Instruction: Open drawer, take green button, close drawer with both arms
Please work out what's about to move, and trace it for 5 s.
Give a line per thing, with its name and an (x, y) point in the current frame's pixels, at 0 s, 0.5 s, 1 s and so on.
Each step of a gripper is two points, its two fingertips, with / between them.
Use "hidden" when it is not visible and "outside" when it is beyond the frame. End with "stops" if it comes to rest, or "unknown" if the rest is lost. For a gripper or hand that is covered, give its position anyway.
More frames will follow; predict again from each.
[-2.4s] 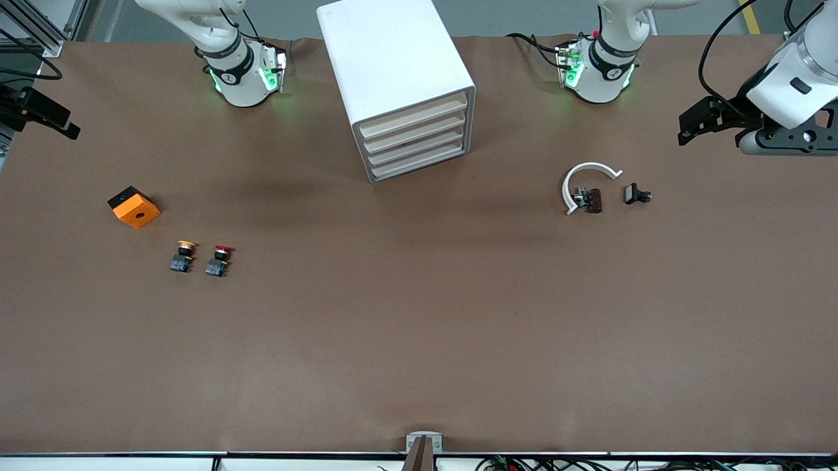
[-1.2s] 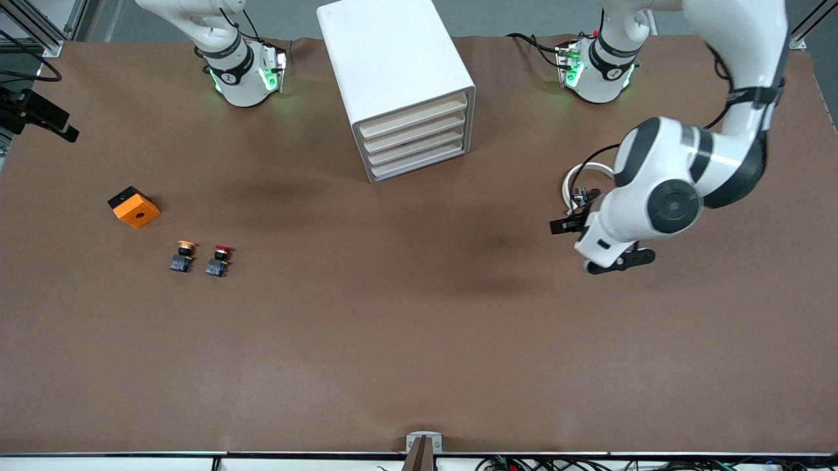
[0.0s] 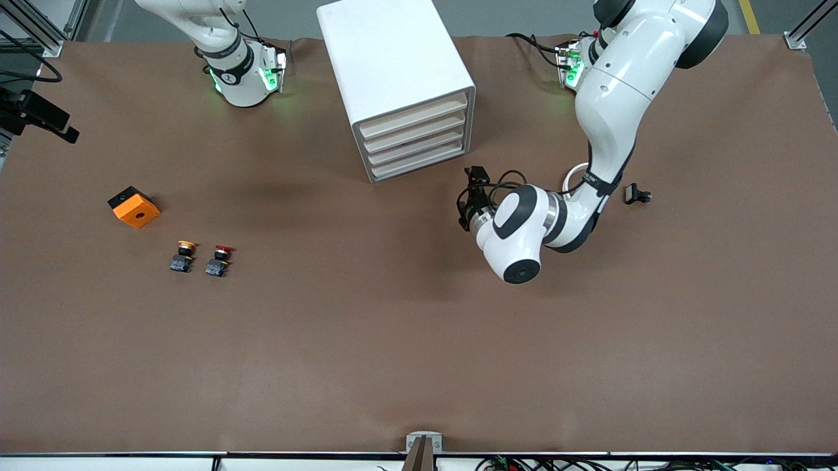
white drawer: (405, 110) (405, 110) (405, 110) (405, 111) (406, 116) (414, 144) (420, 166) stops
green button: hidden hidden hidden hidden (411, 135) (421, 160) (424, 183) (427, 187) stops
robot's left gripper: (460, 201)/(467, 170) (453, 178)/(455, 151) (444, 158)/(445, 135) (447, 137)/(447, 126) (449, 136)/(450, 133) (460, 164)/(460, 161) (465, 190)/(465, 186) (466, 199)/(467, 188) (470, 212)/(471, 186) (484, 232)/(494, 200) (480, 244)/(508, 218)
robot's right gripper: (24, 131)/(75, 138) (25, 131)/(76, 138) (25, 131)/(76, 138) (26, 131)/(76, 138) (25, 131)/(76, 138) (33, 141)/(83, 148) (61, 173)/(107, 180) (100, 182)/(141, 194) (224, 177)/(260, 199) (327, 195)/(357, 221) (382, 199)/(410, 222)

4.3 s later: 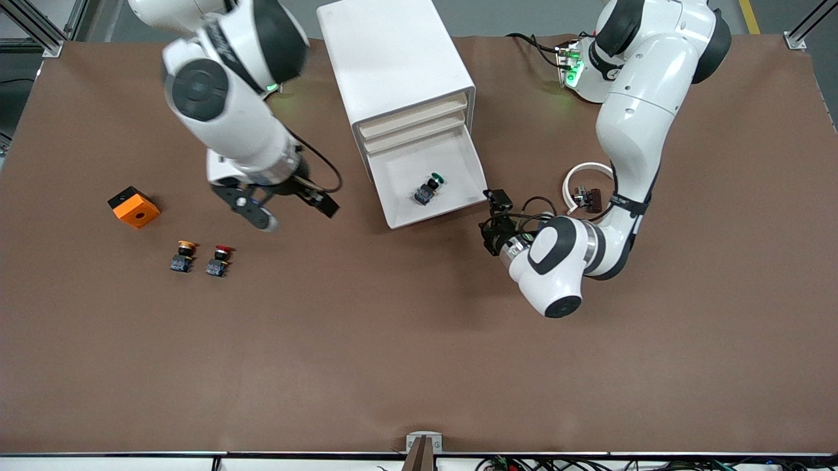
white drawer: (423, 171) (423, 171) (423, 171) (423, 171) (423, 171) (423, 171) (423, 171) (423, 171) (420, 161) (416, 148) (409, 124)
green button: (428, 188) (428, 188) (428, 188) (428, 188) (429, 189) (406, 199) (355, 219) (304, 239) (279, 245) (258, 251) (253, 260)
robot's left gripper: (481, 222)/(485, 192) (486, 241)/(508, 209) (462, 251)/(495, 230) (459, 256)/(494, 240) (459, 256)/(493, 240) (459, 256)/(494, 240) (449, 264)/(483, 251) (436, 240)/(469, 229) (422, 224)/(454, 213) (410, 204)/(441, 191) (407, 179)/(437, 166)
robot's right gripper: (297, 187)/(330, 212) (365, 200)/(393, 225) (398, 189)/(427, 210) (402, 188)/(431, 206) (415, 192)/(430, 202) (418, 195)/(431, 203) (340, 224)/(357, 231) (288, 250)/(304, 253) (271, 254)/(286, 256) (247, 260)/(262, 262) (242, 269)/(256, 272)

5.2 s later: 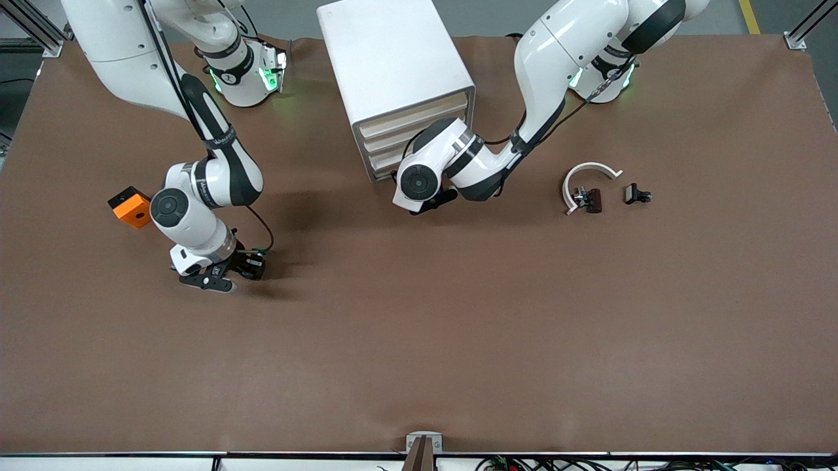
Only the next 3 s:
robot's left gripper: (404, 169)/(434, 156) (406, 173)/(436, 159) (448, 232)/(478, 213) (536, 223)/(576, 210) (636, 183)/(684, 182) (699, 146)/(752, 146) (709, 141)/(764, 141)
robot's right gripper: (243, 273)/(257, 275) (244, 275)/(257, 278) (238, 276)/(257, 280) (226, 275)/(259, 281) (163, 265)/(200, 267) (95, 231)/(139, 231) (57, 191)/(107, 191)

